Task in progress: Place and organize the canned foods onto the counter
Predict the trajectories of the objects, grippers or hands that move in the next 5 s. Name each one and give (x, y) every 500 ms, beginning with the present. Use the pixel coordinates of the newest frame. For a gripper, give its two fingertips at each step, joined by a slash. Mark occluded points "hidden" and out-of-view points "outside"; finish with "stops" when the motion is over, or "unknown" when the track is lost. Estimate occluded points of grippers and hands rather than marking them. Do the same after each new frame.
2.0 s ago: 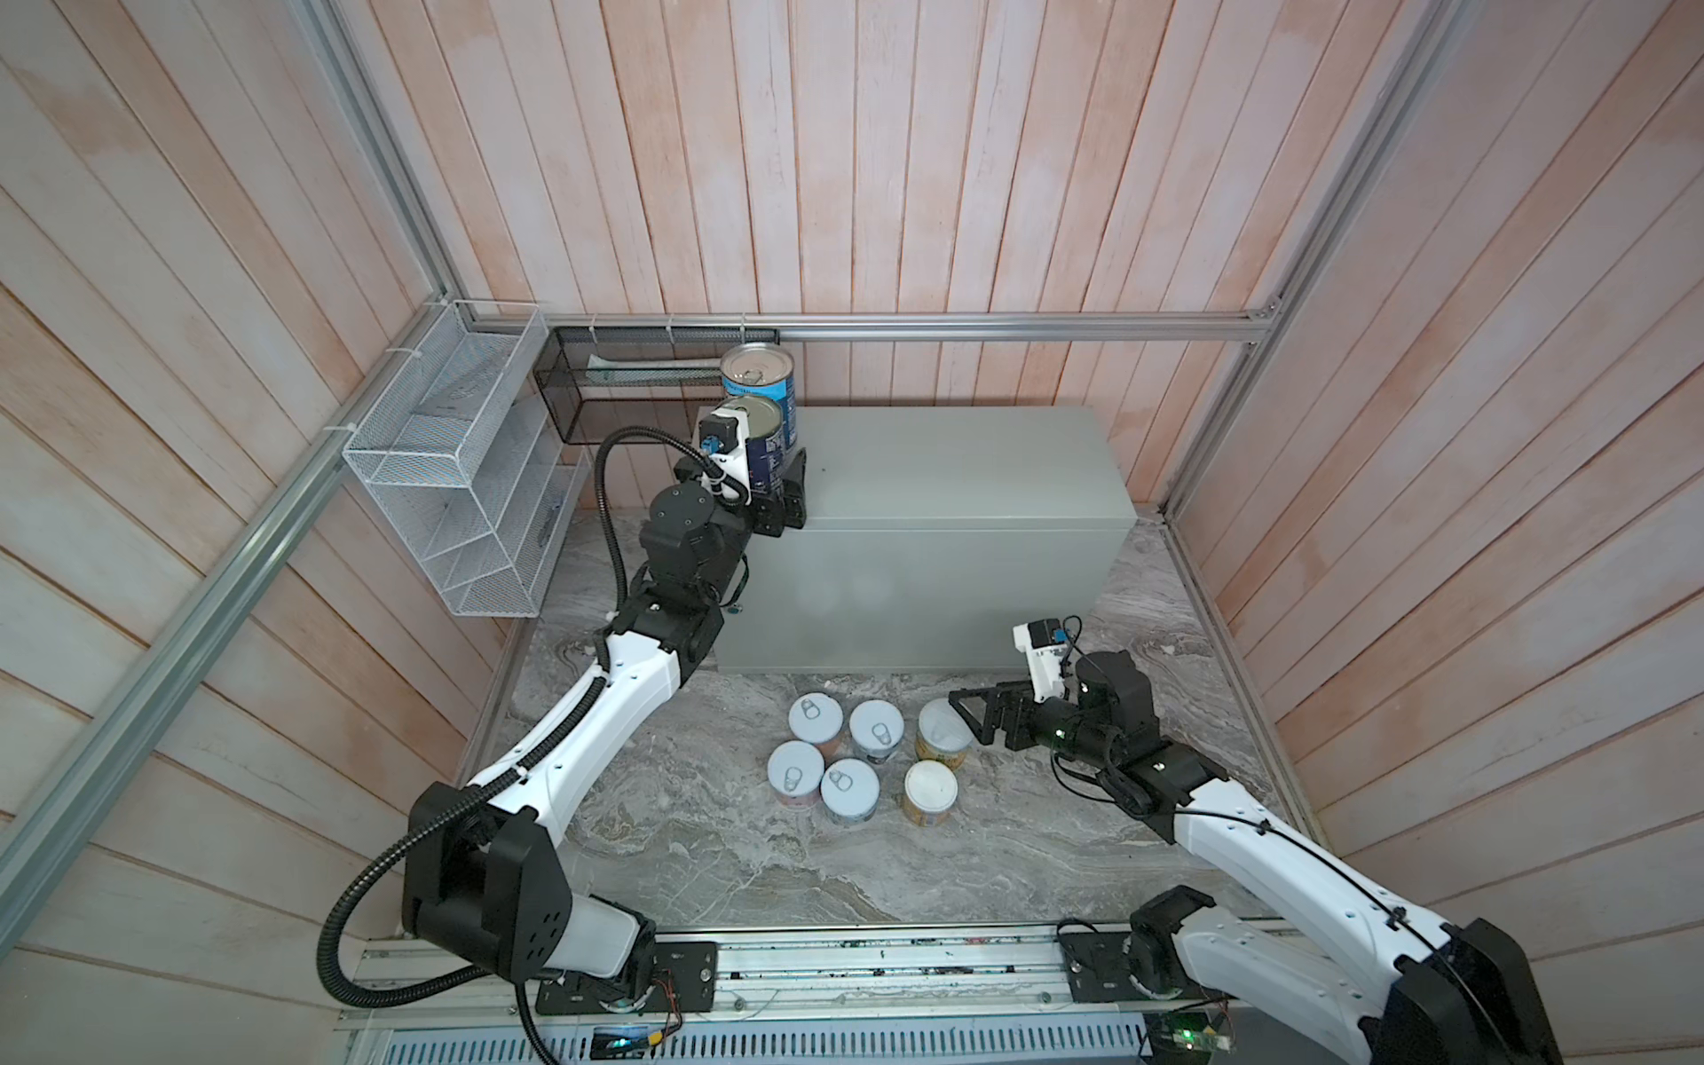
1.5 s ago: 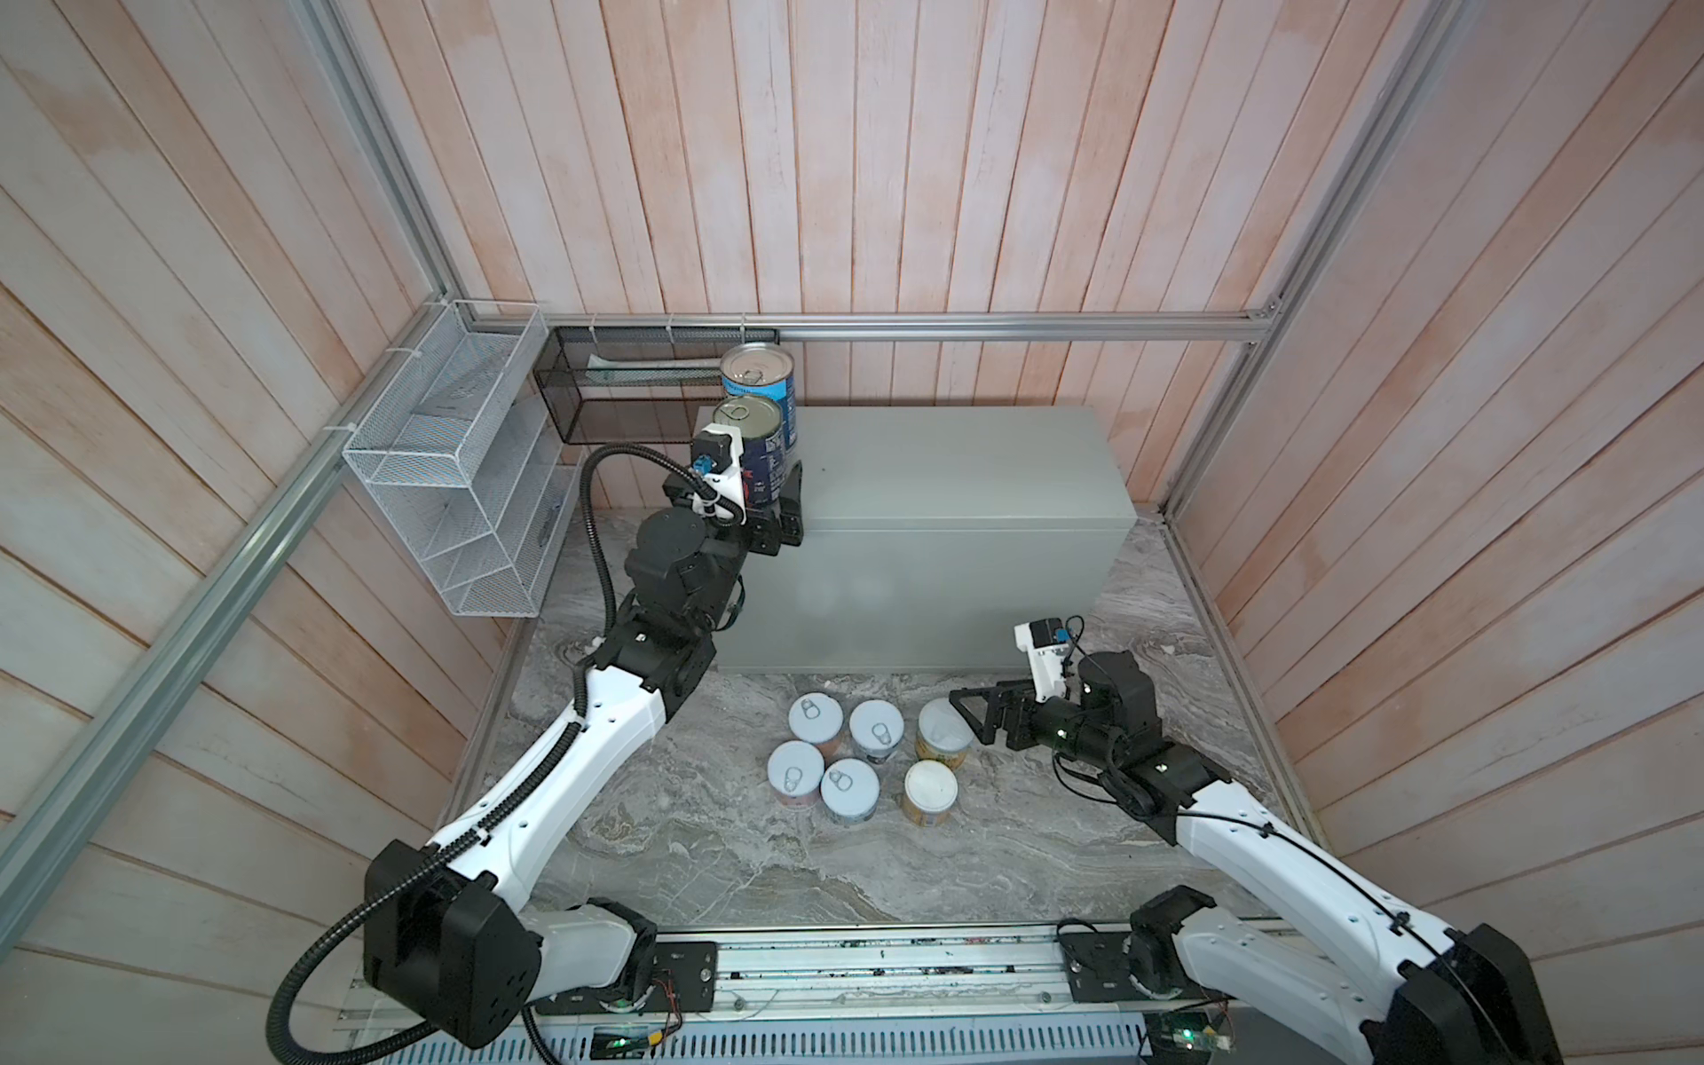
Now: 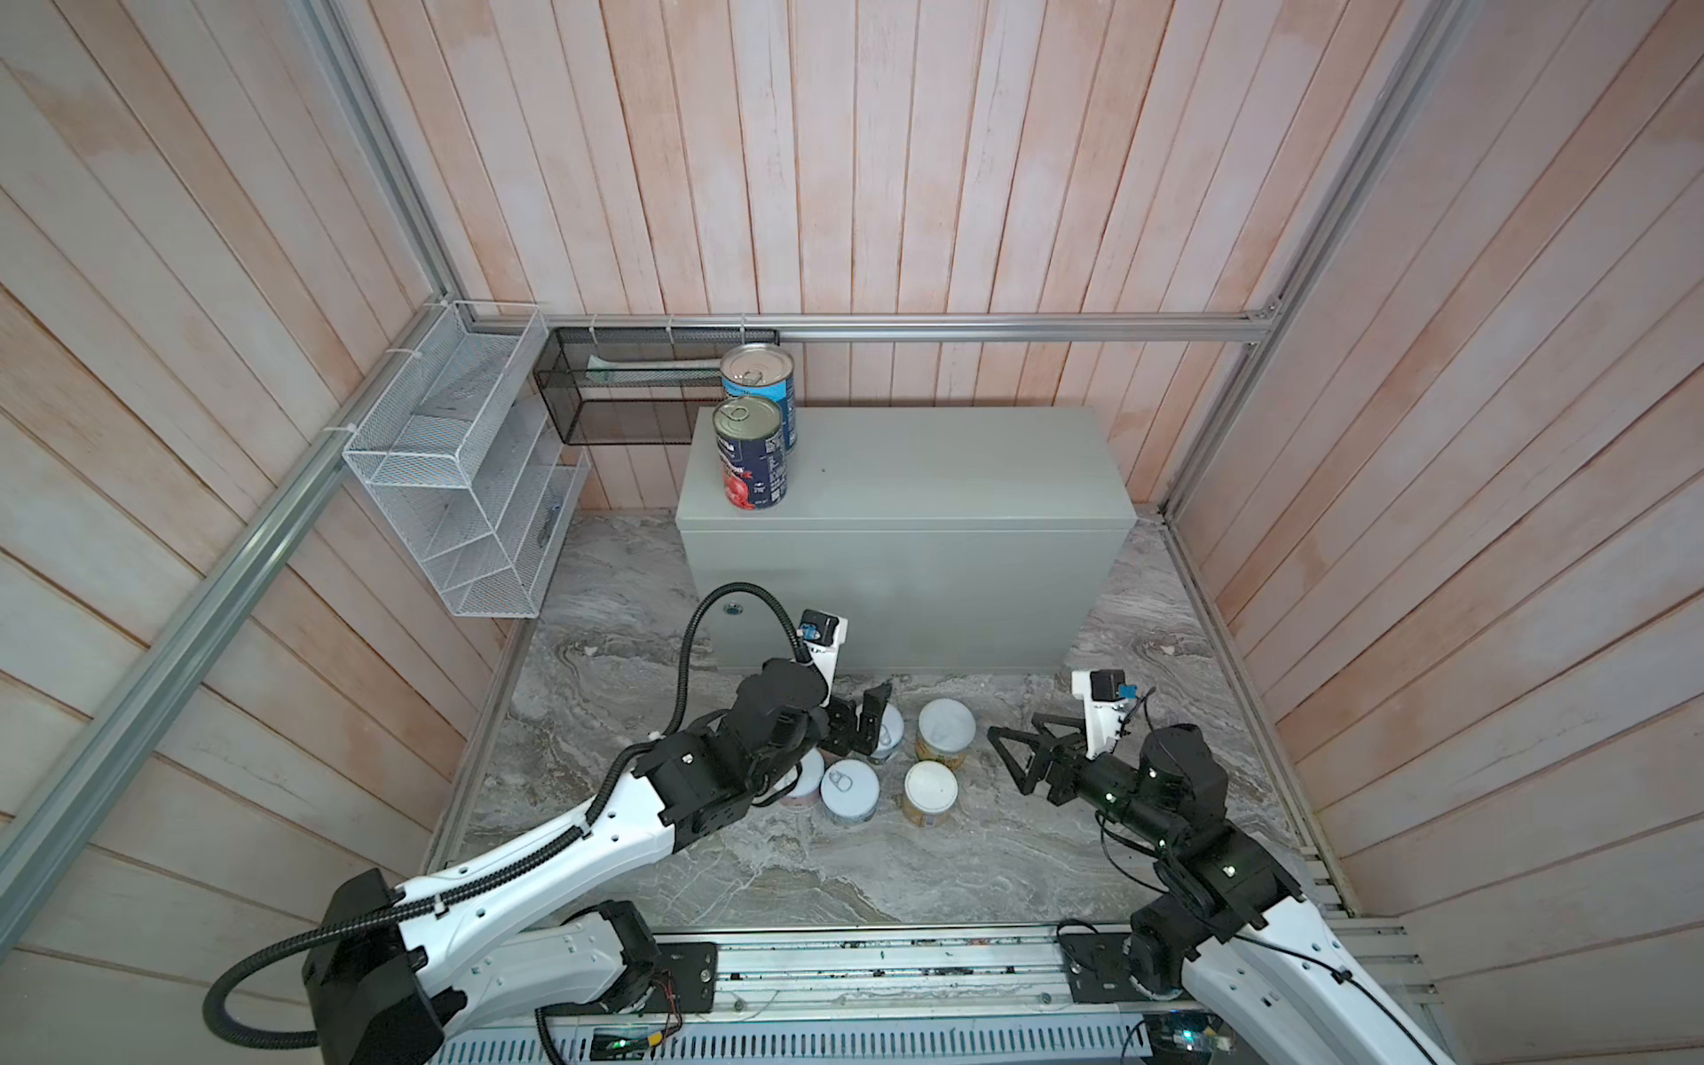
yellow-green fruit can with white lid: (945, 732) (945, 732) (946, 732) (949, 732) (950, 732) (950, 731) (948, 726) (930, 703) (909, 700) (860, 700) (827, 695)
robot's left gripper: (820, 664)/(889, 689) (872, 707)/(933, 737) (906, 710)/(964, 741) (928, 711)/(987, 742) (929, 714)/(984, 744) (933, 710)/(979, 735) (931, 709)/(976, 735) (907, 689)/(953, 708) (881, 685)/(928, 705) (828, 682)/(877, 698) (793, 689)/(842, 697)
robot's right gripper: (991, 730)/(1033, 719) (997, 731)/(1043, 728) (1000, 731)/(1049, 733) (1006, 728)/(1056, 732) (1014, 726)/(1065, 734) (1017, 726)/(1069, 736) (1016, 731)/(1068, 741) (1011, 726)/(1064, 735) (987, 706)/(1038, 707) (940, 703)/(988, 696) (902, 718)/(948, 696)

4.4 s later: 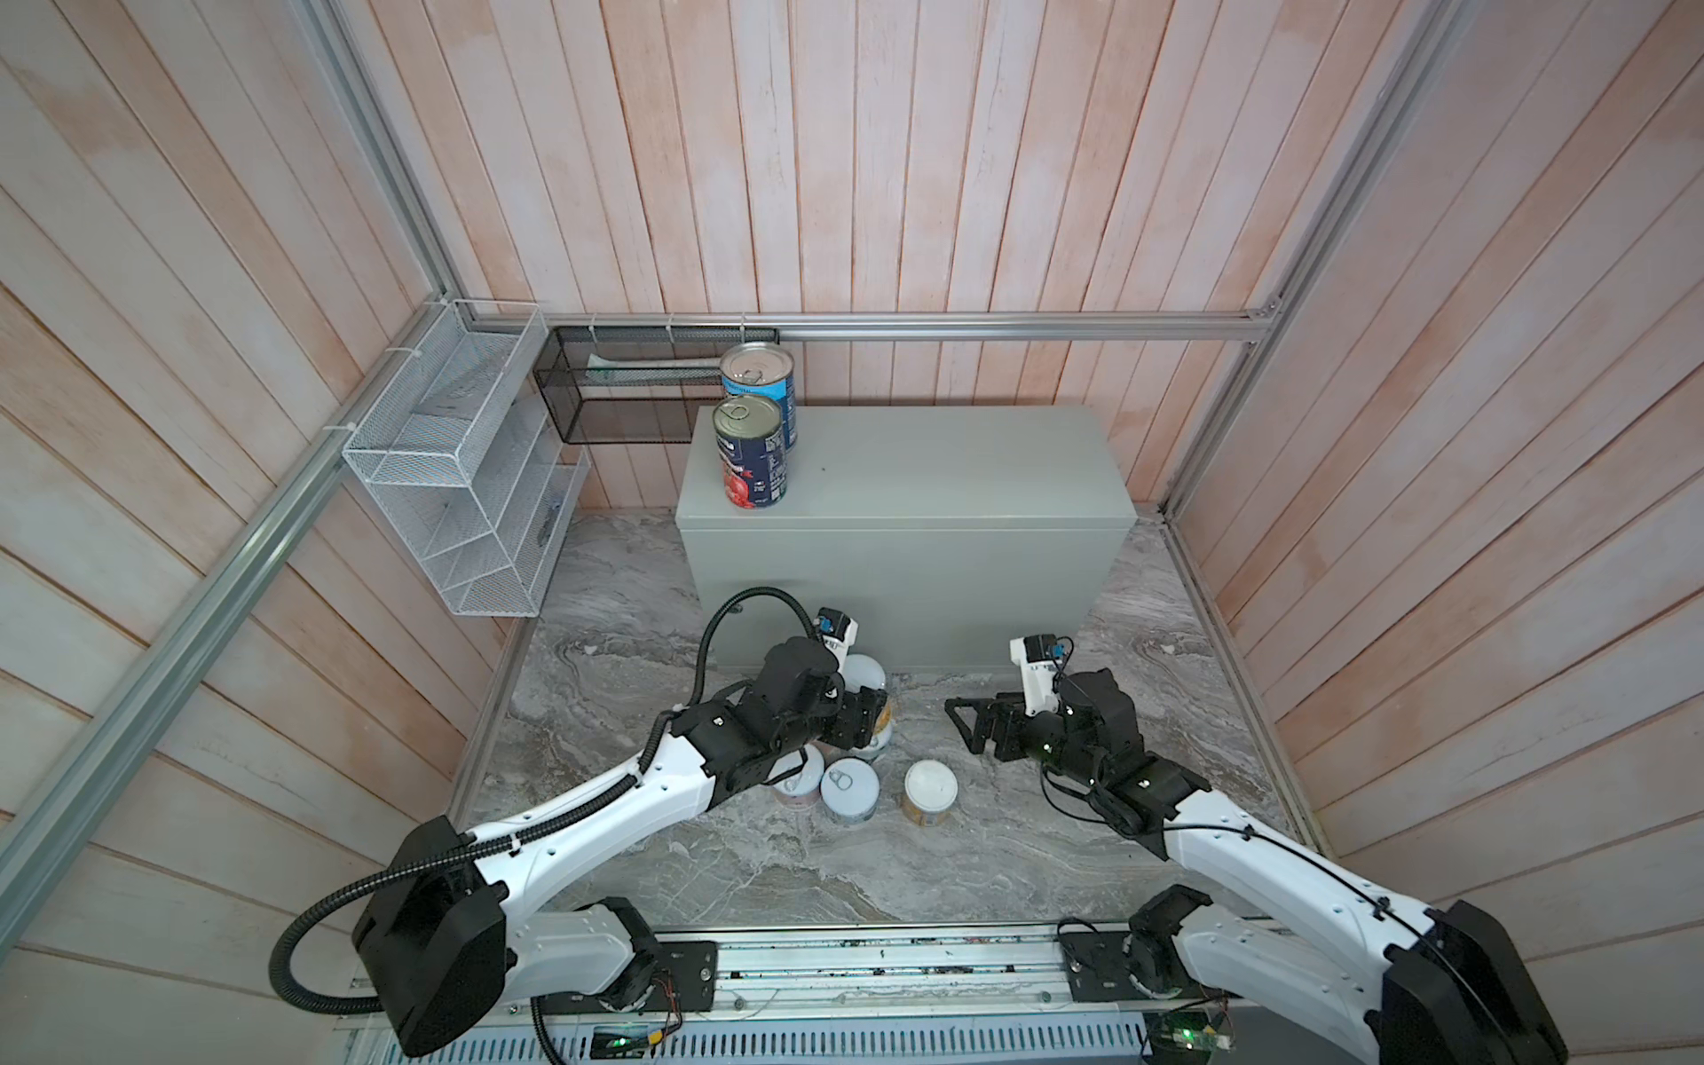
yellow-green fruit can with white lid: (865, 700) (828, 695) (836, 702) (857, 709) (861, 710) (863, 709) (865, 707) (861, 701) (876, 698) (900, 698) (911, 698)
robot's left gripper: (834, 683)/(882, 699) (797, 687)/(846, 695) (803, 689)/(849, 696) (826, 677)/(857, 683) (833, 687)/(883, 702) (841, 677)/(895, 696) (844, 681)/(892, 700) (837, 680)/(885, 701) (858, 678)/(906, 698) (882, 691)/(928, 708) (892, 687)/(937, 703)
robot's right gripper: (948, 705)/(996, 699) (907, 715)/(954, 695) (873, 737)/(916, 698) (870, 733)/(914, 692) (911, 737)/(959, 699) (919, 738)/(969, 703) (918, 741)/(970, 707) (912, 748)/(962, 712) (899, 746)/(947, 705) (893, 731)/(941, 686) (884, 729)/(931, 683)

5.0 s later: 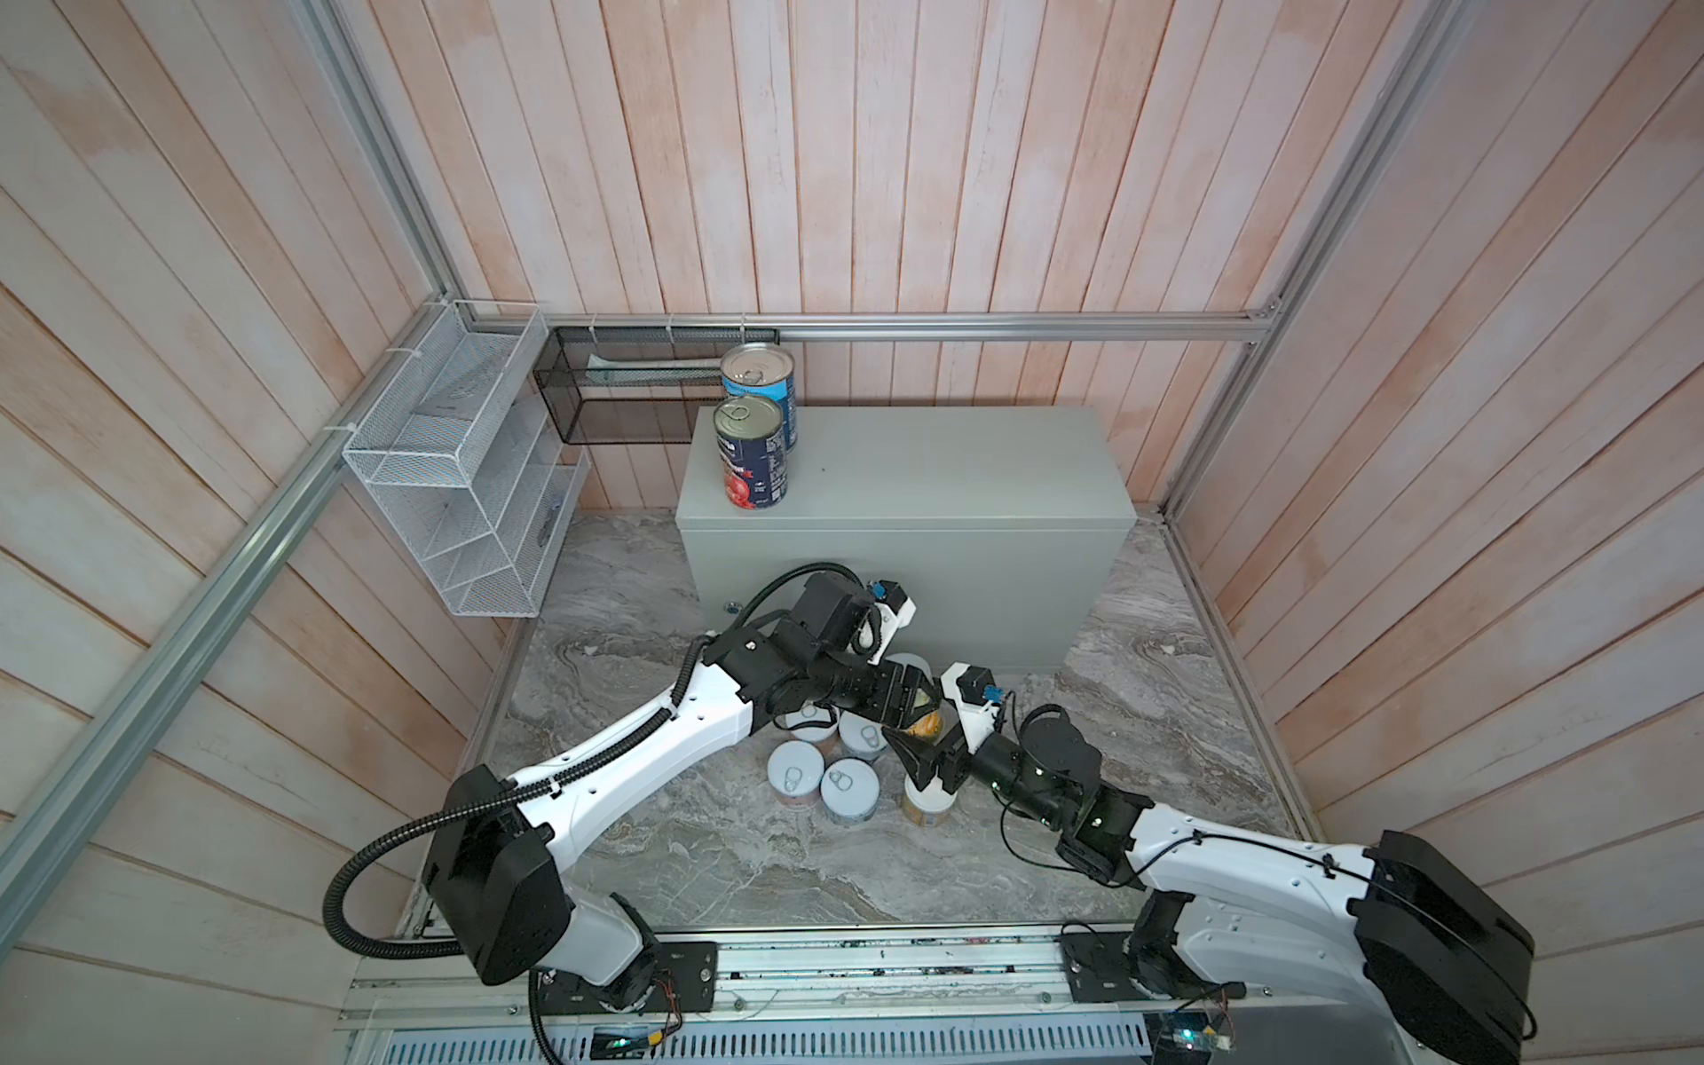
yellow-green fruit can with white lid: (911, 698) (911, 698) (915, 698) (920, 698) (928, 698) (936, 699) (942, 691) (940, 674) (938, 654) (939, 613) (935, 571)
robot's left gripper: (892, 687)/(937, 703) (891, 690)/(935, 706) (892, 689)/(938, 701) (880, 680)/(937, 692) (861, 665)/(919, 675) (824, 669)/(886, 678) (795, 673)/(858, 682) (780, 683)/(844, 692) stops
robot's right gripper: (884, 729)/(931, 683) (879, 724)/(923, 681) (883, 722)/(918, 685) (892, 722)/(929, 689) (902, 723)/(940, 694) (910, 722)/(950, 694) (919, 715)/(959, 688) (915, 695)/(956, 668) (911, 680)/(953, 652) (911, 641)/(953, 610) (896, 600)/(942, 567)

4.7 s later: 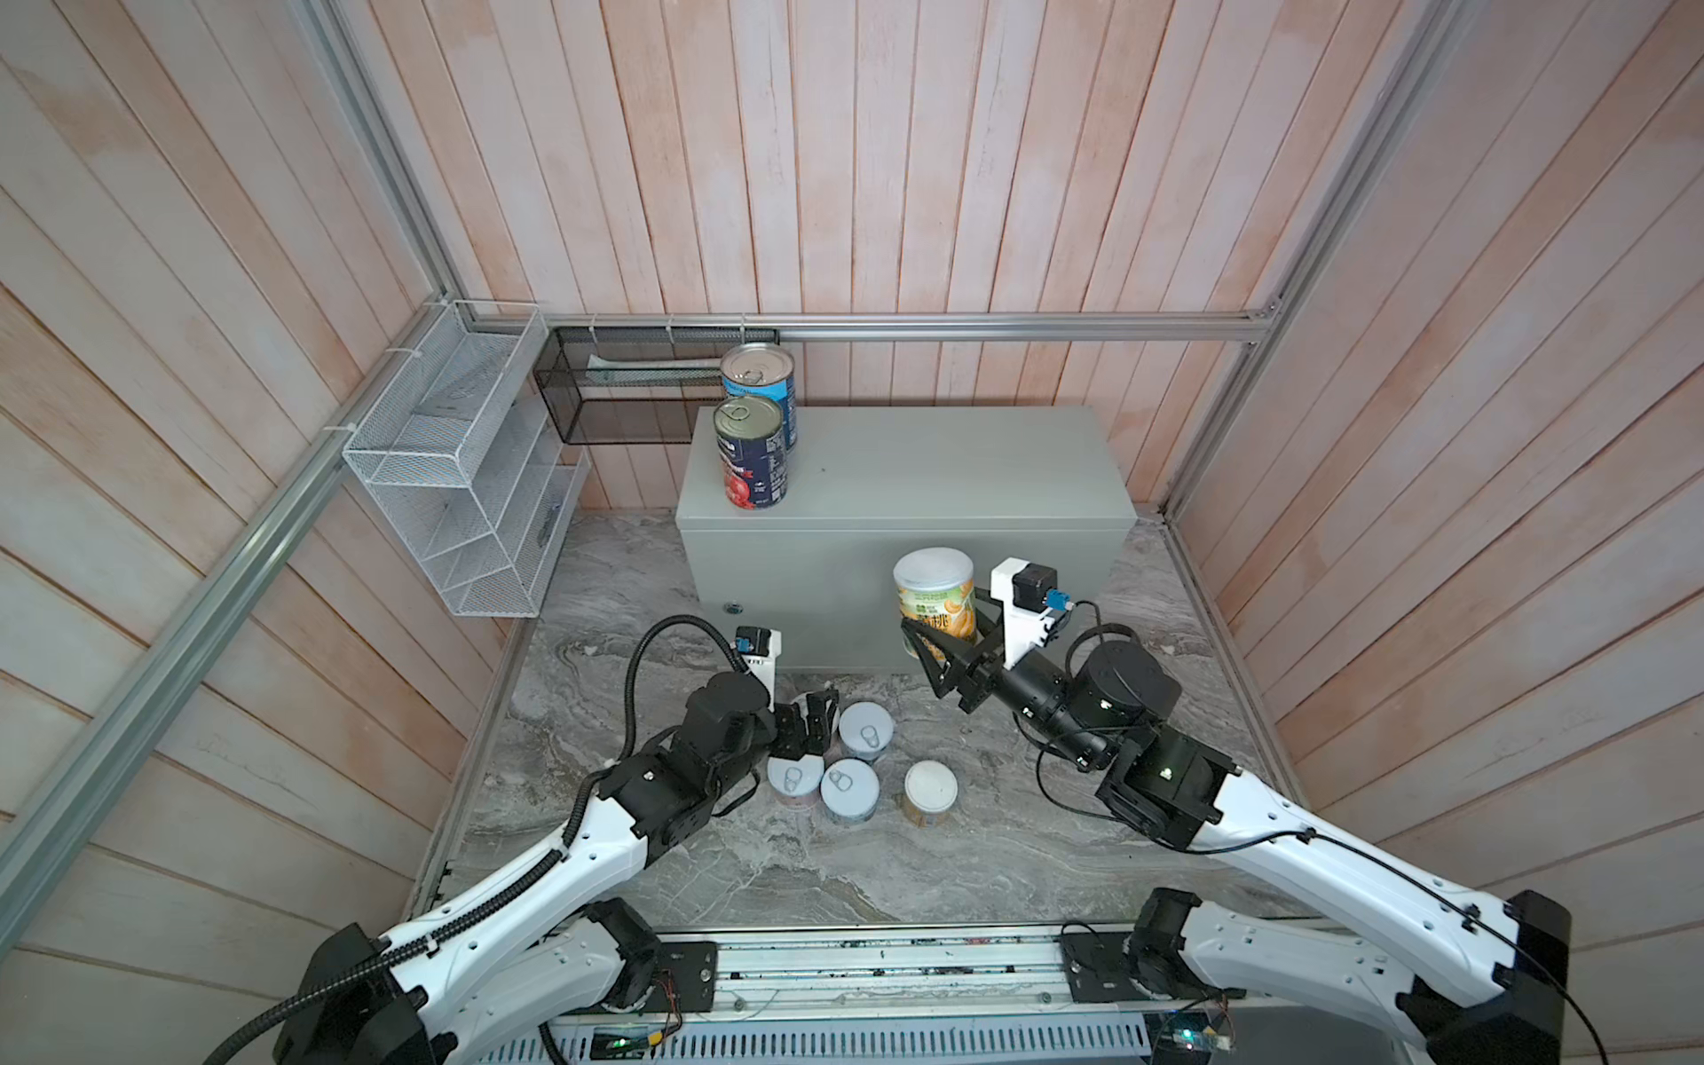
yellow-green fruit can with white lid: (937, 594) (934, 552) (928, 519) (914, 492) (890, 456) (854, 418) (838, 403) stops
robot's left gripper: (771, 688)/(836, 696) (769, 687)/(834, 694) (766, 684)/(830, 691) (758, 686)/(824, 693) (752, 692)/(818, 698) (742, 695)/(809, 700) (738, 695)/(806, 700) (739, 697)/(806, 701) (747, 703)/(814, 708) (774, 714)/(839, 726) (847, 743)/(911, 773)
robot's right gripper: (906, 620)/(950, 588) (895, 578)/(941, 545) (898, 541)/(942, 513) (882, 521)/(923, 492) (863, 478)/(903, 450) (827, 434)/(865, 408) (811, 418)/(850, 395) (807, 410)/(856, 383) (846, 433)/(898, 400) (956, 542)/(1017, 507) (991, 664)/(1049, 648)

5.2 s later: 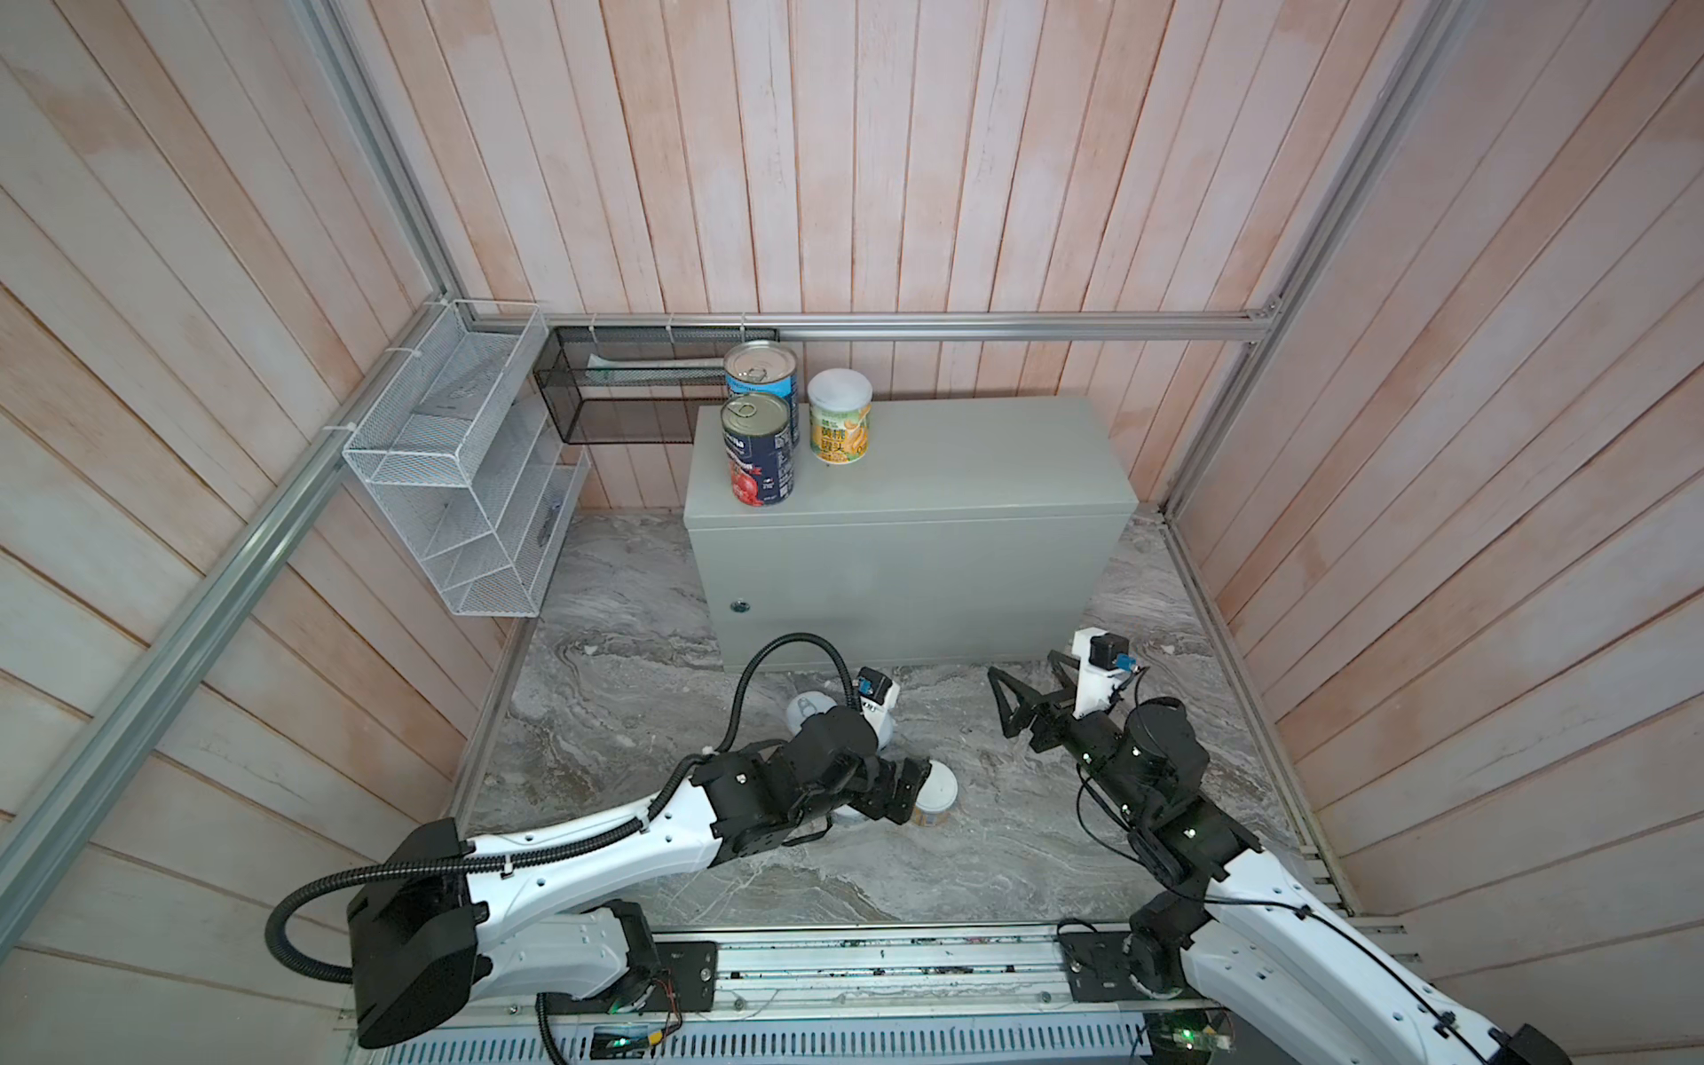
small orange can with white lid: (932, 791) (932, 791) (932, 791) (934, 791) (933, 787) (931, 781) (929, 775) (929, 744) (925, 740) (905, 724) (882, 722)
robot's left gripper: (865, 738)/(928, 770) (887, 746)/(948, 781) (898, 760)/(957, 797) (900, 765)/(958, 803) (911, 771)/(956, 802) (921, 763)/(960, 790) (913, 749)/(952, 773) (912, 715)/(951, 735) (909, 717)/(947, 736) (887, 696)/(926, 711) (856, 691)/(896, 703)
robot's right gripper: (993, 670)/(1049, 656) (1015, 690)/(1073, 684) (1026, 696)/(1083, 696) (1029, 694)/(1085, 698) (1030, 694)/(1086, 698) (1032, 694)/(1088, 699) (1023, 698)/(1079, 702) (1009, 704)/(1063, 703) (1001, 708)/(1053, 702) (987, 718)/(1037, 706) (953, 742)/(997, 709)

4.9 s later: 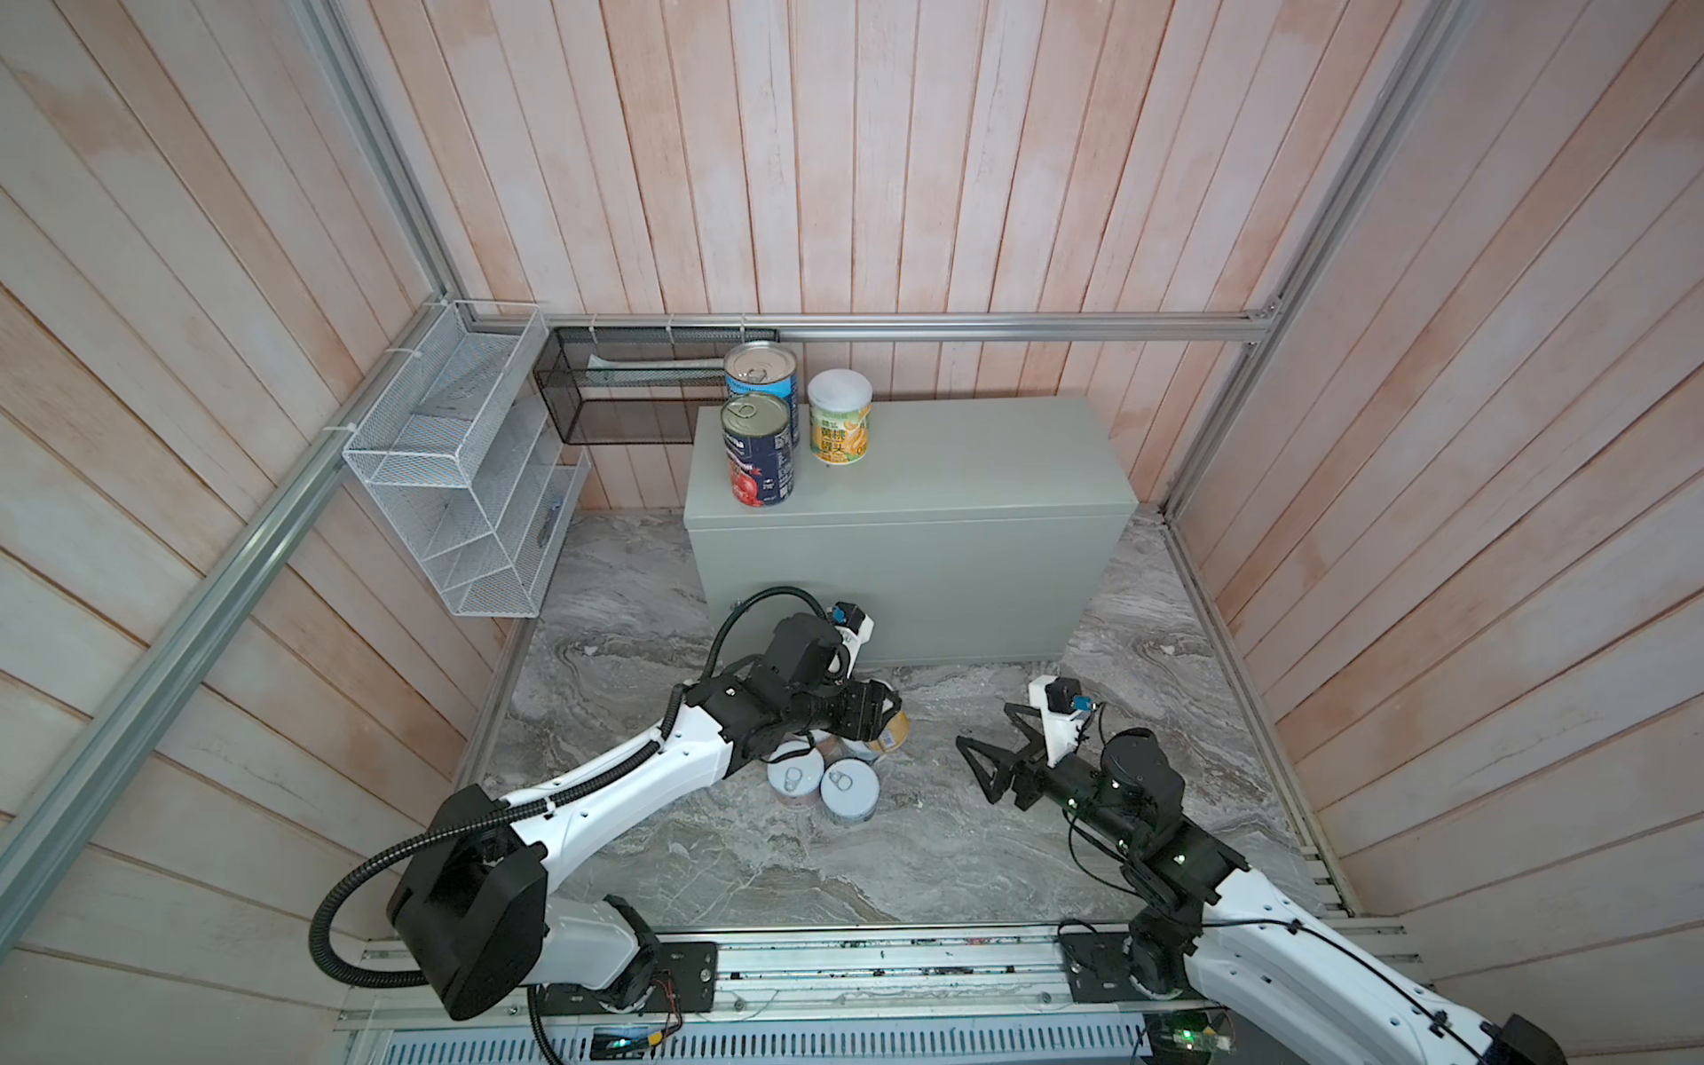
small orange can with white lid: (881, 722) (883, 722) (886, 723) (889, 724) (892, 724) (897, 721) (900, 714) (904, 704) (912, 698) (942, 705) (953, 703)
robot's left gripper: (858, 693)/(898, 704) (853, 696)/(893, 706) (855, 699)/(894, 708) (862, 704)/(899, 714) (866, 707)/(902, 715) (868, 706)/(904, 713) (870, 700)/(906, 706) (853, 695)/(906, 703) (829, 695)/(884, 701) (825, 684)/(881, 690) (810, 695)/(867, 696)
robot's right gripper: (959, 739)/(1004, 709) (923, 746)/(964, 705) (889, 759)/(926, 709) (876, 749)/(910, 703) (869, 746)/(903, 702) (864, 743)/(895, 701) (865, 735)/(891, 700) (875, 718)/(905, 689) (886, 715)/(918, 691) (917, 713)/(950, 692) (943, 728)/(975, 708)

